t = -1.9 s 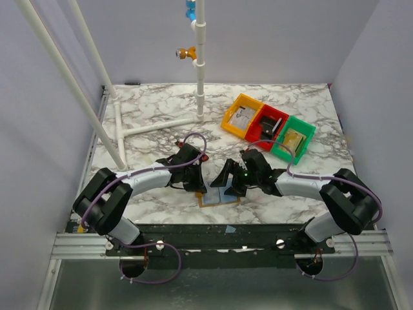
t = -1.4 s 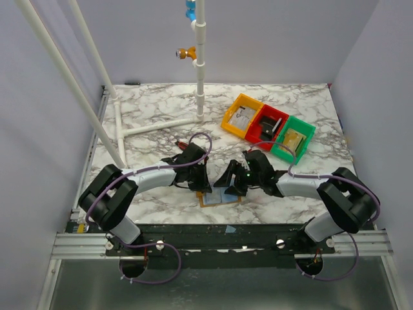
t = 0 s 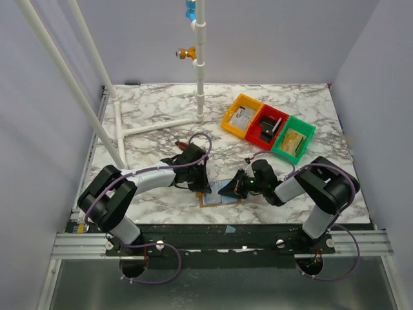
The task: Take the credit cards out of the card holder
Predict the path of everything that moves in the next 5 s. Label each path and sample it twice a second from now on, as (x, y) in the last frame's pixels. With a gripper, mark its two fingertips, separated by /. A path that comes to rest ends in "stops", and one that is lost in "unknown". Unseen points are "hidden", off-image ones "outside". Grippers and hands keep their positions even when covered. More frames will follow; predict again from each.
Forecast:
silver credit card: (214, 192) (214, 192) (215, 192) (215, 192) (216, 192) (216, 192) (218, 192) (220, 192) (223, 192) (226, 191) (227, 191)
robot's right gripper: (219, 192)/(219, 192) (220, 193)/(220, 193) (221, 192)/(221, 192) (223, 192)/(223, 192) (223, 192)/(223, 193) (223, 193)/(223, 193) (226, 192)/(226, 192) (228, 191)/(228, 191) (231, 190)/(231, 190) (234, 191)/(234, 191) (235, 190)/(235, 190)

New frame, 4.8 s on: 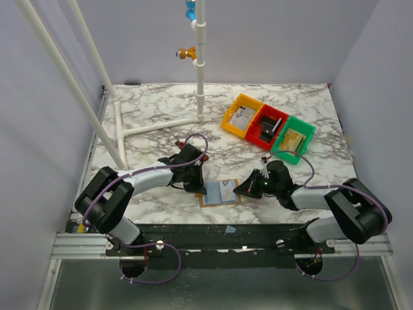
silver credit card: (227, 191) (227, 191) (226, 185) (224, 178) (224, 174) (225, 171) (227, 168) (226, 160) (224, 148) (234, 126) (240, 118)
robot's left gripper: (206, 192)/(206, 192) (206, 184)/(206, 184) (204, 183)/(218, 179) (211, 183)/(223, 177) (220, 176)/(222, 174) (224, 172)/(224, 172) (224, 166)/(224, 166) (222, 169)/(224, 163) (203, 171)/(216, 163) (188, 173)/(204, 168) (183, 175)/(200, 170)
robot's right gripper: (235, 190)/(235, 190) (235, 189)/(235, 189) (233, 184)/(233, 184) (230, 175)/(230, 175) (229, 174)/(229, 174) (227, 167)/(231, 173) (226, 162)/(226, 164) (225, 160)/(225, 160) (223, 145)/(223, 145) (229, 118)/(229, 118) (239, 107)/(239, 107)

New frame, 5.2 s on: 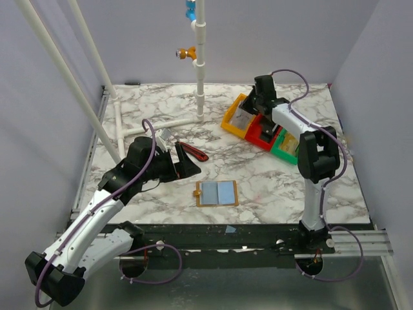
robot's left gripper: (183, 174)/(200, 169) (183, 173)/(200, 169) (183, 173)/(200, 169) (184, 173)/(201, 168) (184, 176)/(201, 170) (179, 179)/(197, 173) (176, 180)/(194, 174) (176, 180)/(194, 174) (176, 181)/(194, 174) (177, 181)/(195, 175) (194, 181)/(198, 179)
robot's right gripper: (240, 106)/(240, 106) (238, 108)/(240, 109) (234, 103)/(247, 111) (238, 102)/(253, 112) (222, 141)/(239, 146) (210, 176)/(223, 179) (205, 190)/(205, 190) (201, 196)/(201, 196) (204, 195)/(204, 195) (211, 192)/(211, 192) (214, 192)/(214, 192)

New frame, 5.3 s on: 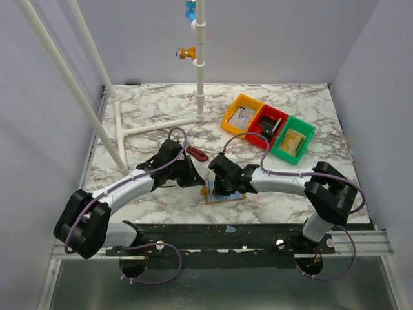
robot's left gripper: (205, 183)/(205, 183) (205, 192)/(205, 192) (204, 192)/(204, 192) (203, 192)/(203, 192) (208, 184)/(208, 184) (210, 190)/(210, 190) (213, 189)/(213, 189) (216, 189)/(216, 189) (219, 189)/(219, 189) stops
robot's right gripper: (214, 192)/(214, 192) (215, 191)/(215, 191) (220, 189)/(220, 189) (225, 189)/(225, 189) (224, 189)/(224, 189) (224, 190)/(224, 190) (224, 189)/(224, 189) (224, 187)/(233, 187) (218, 179)/(234, 181) (219, 177)/(232, 179) (226, 178)/(226, 178)

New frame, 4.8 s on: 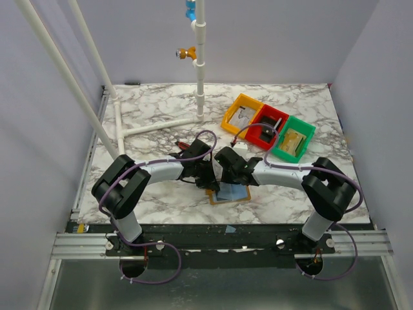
robot's left gripper: (219, 189)/(219, 189) (219, 189)/(219, 189) (218, 187)/(218, 187) (222, 193)/(222, 193) (233, 194)/(233, 194) (240, 194)/(240, 194) (227, 190)/(227, 190) (217, 200)/(217, 200) (219, 199)/(219, 199) (220, 193)/(220, 193) (221, 193)/(221, 193)
robot's right gripper: (224, 178)/(228, 178) (227, 178)/(227, 178) (227, 182)/(227, 182) (226, 184)/(227, 185) (232, 171)/(241, 176) (242, 177)/(251, 180) (230, 186)/(236, 187) (228, 191)/(234, 192) (228, 196)/(234, 198) (228, 196)/(233, 199) (233, 191)/(236, 193)

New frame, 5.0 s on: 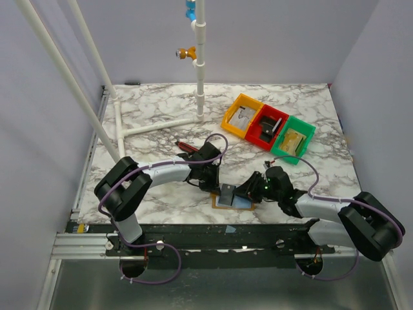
black credit card: (227, 194) (228, 195) (228, 195) (229, 195) (232, 196) (236, 196) (239, 196) (239, 192) (234, 178) (233, 172) (233, 169)
robot's left gripper: (221, 193)/(221, 193) (221, 194)/(221, 194) (221, 194)/(221, 194) (223, 195)/(223, 195) (222, 194)/(222, 194) (221, 194)/(221, 194) (218, 195)/(218, 195) (220, 185)/(222, 185) (215, 177)/(228, 172) (227, 172)/(229, 170) (229, 168)/(229, 168)
robot's right gripper: (233, 191)/(236, 193) (236, 191)/(237, 193) (234, 192)/(235, 193) (236, 194)/(236, 194) (239, 193)/(239, 193) (244, 192)/(244, 192) (246, 192)/(246, 192) (245, 188)/(245, 188) (241, 174)/(241, 174) (235, 166)/(235, 166) (232, 161)/(235, 166)

